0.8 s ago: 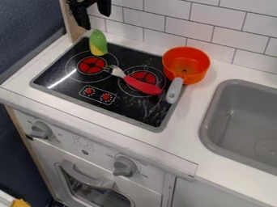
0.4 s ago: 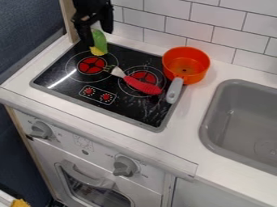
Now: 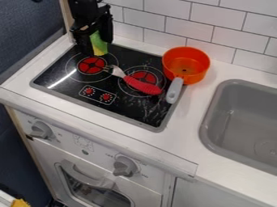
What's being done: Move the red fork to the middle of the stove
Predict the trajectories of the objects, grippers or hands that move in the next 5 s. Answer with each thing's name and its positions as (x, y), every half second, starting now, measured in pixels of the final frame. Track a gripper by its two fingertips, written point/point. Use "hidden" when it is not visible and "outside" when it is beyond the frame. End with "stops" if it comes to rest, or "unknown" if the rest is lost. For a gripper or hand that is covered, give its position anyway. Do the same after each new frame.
red-handled fork: (134, 81) (134, 81) (134, 81) (135, 80) (136, 79) (137, 64) (137, 49) (138, 35) (141, 25) (137, 34) (126, 48)
black robot gripper: (90, 56)/(109, 42) (109, 72)/(129, 58) (123, 83)/(143, 70) (132, 87)/(147, 76) (140, 92)/(151, 82) (141, 77)/(153, 67) (143, 62)/(154, 52) (144, 47)/(156, 37) (148, 36)/(158, 27) (144, 45)/(154, 36) (130, 62)/(142, 52)

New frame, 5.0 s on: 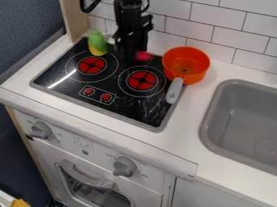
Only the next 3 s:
red-handled fork: (126, 48) (117, 55) (104, 65) (89, 72) (74, 72) (85, 73) (98, 75)
toy corn: (97, 44) (91, 48) (76, 58) (60, 67) (38, 87) (41, 91) (45, 90)
black robot gripper: (130, 62)/(142, 52) (122, 68)/(134, 58) (109, 76)/(122, 67) (93, 84)/(106, 73) (78, 88)/(93, 76) (90, 86)/(103, 75) (104, 86)/(116, 76)

